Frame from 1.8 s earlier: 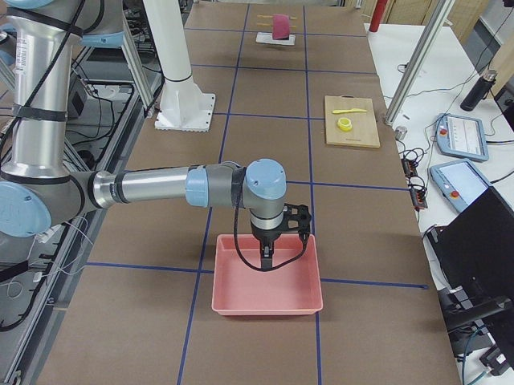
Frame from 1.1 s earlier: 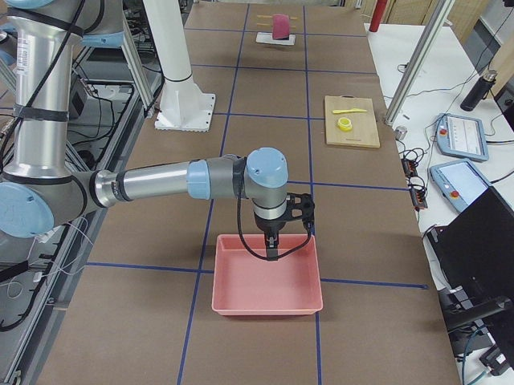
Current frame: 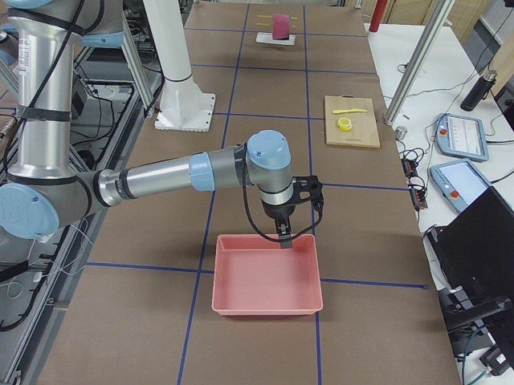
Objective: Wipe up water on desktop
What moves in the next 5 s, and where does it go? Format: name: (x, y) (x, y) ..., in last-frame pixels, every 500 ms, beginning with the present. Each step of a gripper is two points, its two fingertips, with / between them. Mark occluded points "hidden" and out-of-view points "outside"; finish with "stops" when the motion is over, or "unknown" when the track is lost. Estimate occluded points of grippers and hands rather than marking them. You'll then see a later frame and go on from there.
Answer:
pink cloth: (281, 26) (281, 26) (281, 26) (281, 26) (281, 26) (282, 26) (283, 26) (284, 26) (293, 19) (300, 15) (306, 13)
robot's left gripper: outside outside (286, 8)/(285, 12) (283, 13)/(282, 17) (283, 16)/(282, 19) (283, 18)/(283, 19) (284, 18)/(284, 18) (286, 16)/(286, 17) (295, 8)/(295, 8) (308, 1)/(308, 1) outside
robot's right gripper: (282, 218)/(287, 245) (283, 217)/(288, 244) (282, 217)/(287, 245) (282, 218)/(286, 246) (281, 219)/(286, 246) (281, 219)/(286, 247) (282, 219)/(286, 246) (282, 219)/(286, 246) (284, 214)/(289, 242) (294, 199)/(302, 225) (294, 183)/(306, 208)

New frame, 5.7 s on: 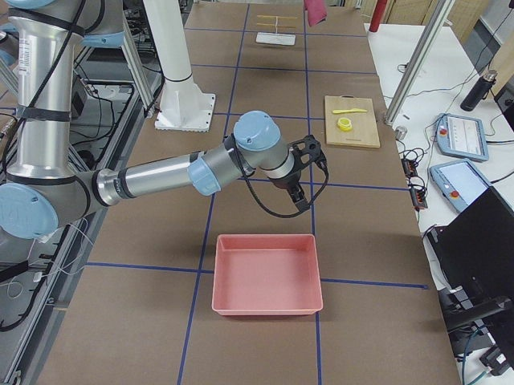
pink cloth: (315, 10) (317, 36) (318, 59) (315, 71) (305, 73) (294, 75) (282, 77) (281, 77) (282, 77) (284, 81) (288, 89)
robot's left gripper: outside (319, 17)/(319, 17) (319, 48)/(320, 48) (318, 60)/(319, 60) (312, 63)/(313, 63) (293, 64)/(293, 64) (283, 66)/(284, 66) (283, 66)/(283, 66) (283, 66)/(283, 66) (290, 61)/(293, 61) (307, 39)/(311, 41)
robot's right gripper: (294, 181)/(306, 206) (301, 152)/(311, 173) (299, 111)/(309, 129) (279, 93)/(289, 107) (275, 88)/(284, 99) (278, 88)/(287, 99) (279, 88)/(287, 98) (283, 93)/(286, 96) (284, 93)/(284, 94) (287, 89)/(288, 90) (296, 89)/(296, 89)

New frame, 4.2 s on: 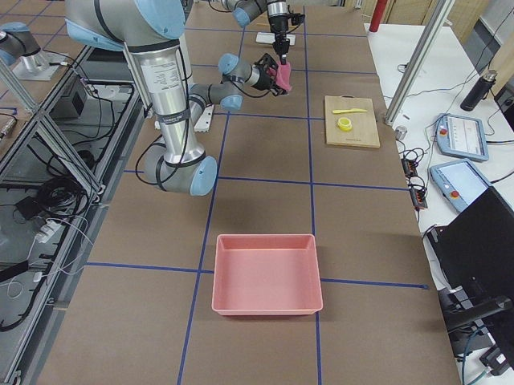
pink cloth: (282, 77) (285, 83) (291, 92) (300, 101) (304, 116) (305, 136) (305, 156) (303, 164) (298, 145) (293, 118) (293, 120)
robot's left gripper: (283, 66)/(284, 66) (296, 54)/(300, 54) (311, 31)/(313, 35) (319, 4)/(316, 13) outside outside outside stops
robot's right gripper: (284, 92)/(285, 92) (290, 88)/(290, 89) (299, 91)/(300, 91) (308, 102)/(308, 102) (313, 121)/(313, 121) (311, 147)/(311, 147) (308, 166)/(308, 167) (302, 168)/(302, 169) (293, 145)/(293, 146) (288, 116)/(288, 117) (287, 108)/(287, 109)

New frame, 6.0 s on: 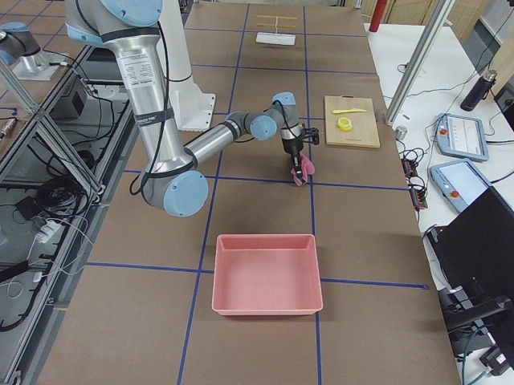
pink cloth: (303, 169) (306, 170) (298, 142) (295, 126) (293, 115) (296, 131) (301, 152) (304, 167) (304, 170) (303, 166) (301, 160)
robot's right gripper: (300, 176)/(300, 177) (304, 180)/(304, 181) (296, 141)/(296, 142) (289, 114)/(289, 114) (289, 114)/(289, 114) (291, 142)/(291, 142) (298, 173)/(298, 173) (302, 191)/(302, 192) (305, 184)/(305, 184) (308, 145)/(308, 145) (302, 144)/(302, 145)

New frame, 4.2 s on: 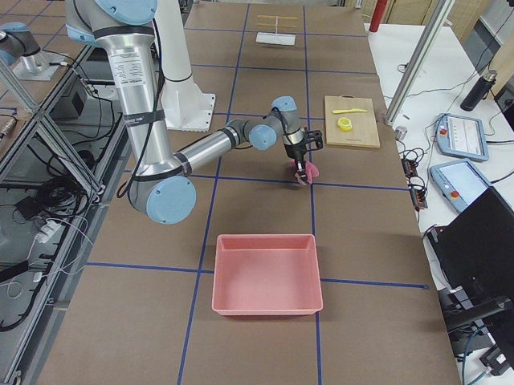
pink cloth: (304, 171) (302, 164) (300, 161) (286, 216) (275, 254) (267, 266) (258, 278) (253, 286) stops
robot's right gripper: (306, 173)/(306, 173) (308, 135)/(308, 135) (298, 164)/(298, 165) (283, 239)/(283, 240) (258, 267)/(258, 268) (244, 267)/(245, 270) (268, 238)/(275, 262) (287, 235)/(290, 263) (290, 242)/(289, 270) stops

